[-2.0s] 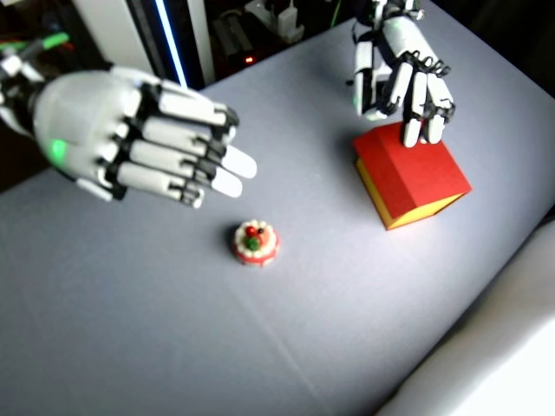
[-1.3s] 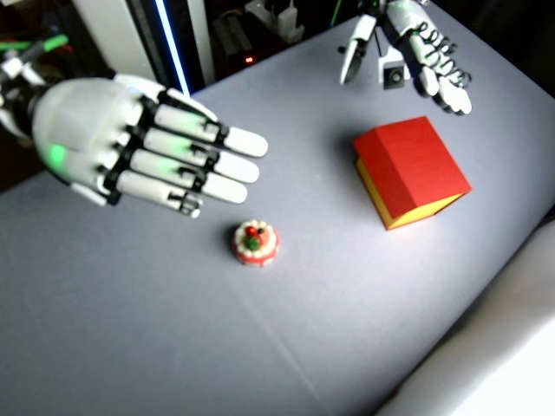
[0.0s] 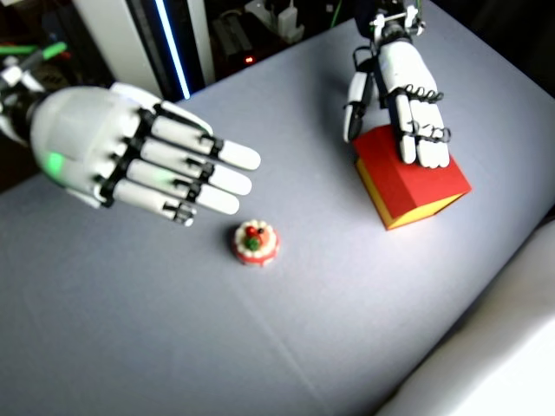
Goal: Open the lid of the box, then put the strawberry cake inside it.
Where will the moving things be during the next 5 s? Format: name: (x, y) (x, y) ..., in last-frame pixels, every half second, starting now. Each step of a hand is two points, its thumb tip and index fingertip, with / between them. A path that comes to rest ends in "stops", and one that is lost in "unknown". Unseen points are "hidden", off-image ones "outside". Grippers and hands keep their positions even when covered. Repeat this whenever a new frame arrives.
red box lid: (412, 167) (412, 167) (415, 162) (425, 150) (448, 136) (479, 133) (489, 144) (464, 159) (454, 165) stops
left robot hand: (212, 133)/(258, 161) (212, 133)/(259, 161) (210, 134)/(257, 163) (210, 136)/(256, 167) (208, 139)/(253, 171) (206, 142)/(250, 175) (211, 154)/(260, 182) (228, 178)/(288, 189) (236, 203)/(306, 212) (240, 219)/(298, 232) (242, 225)/(276, 239)
right robot hand: (348, 140)/(408, 161) (356, 143)/(410, 165) (364, 134)/(424, 155) (387, 111)/(466, 133) (421, 97)/(521, 111) (460, 104)/(551, 106) (470, 98)/(541, 105) (429, 80)/(506, 90) (401, 69)/(468, 67) (391, 65)/(447, 56) (390, 61)/(447, 53)

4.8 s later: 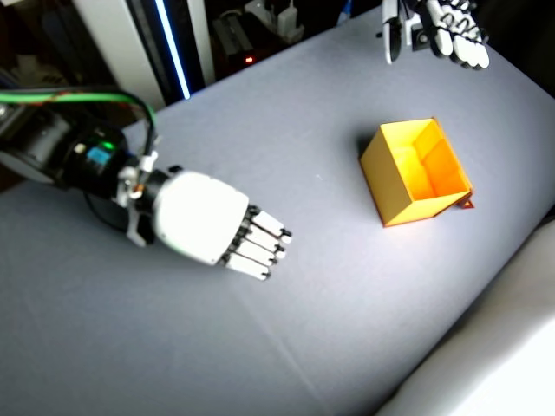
strawberry cake: hidden hidden hidden (310, 198) (334, 180) (359, 165) (385, 157) (410, 155) (423, 159) (422, 169) (419, 176)
left robot hand: (241, 225)/(279, 240) (244, 224)/(271, 237) (273, 200)/(304, 209) (302, 178)/(335, 184) (330, 159)/(363, 164) (355, 143)/(389, 148) (381, 135)/(415, 140) (406, 133)/(440, 137) (417, 137)/(451, 142) (417, 145)/(453, 152) (421, 147)/(477, 150)

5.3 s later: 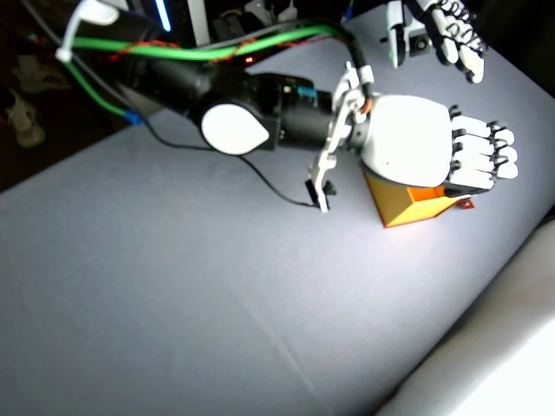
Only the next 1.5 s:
left robot hand: (432, 143)/(512, 139) (378, 121)/(456, 116) (323, 100)/(400, 94) (269, 78)/(344, 71)
right robot hand: (396, 66)/(452, 62) (395, 57)/(454, 52) (393, 49)/(457, 42) (391, 41)/(460, 33)

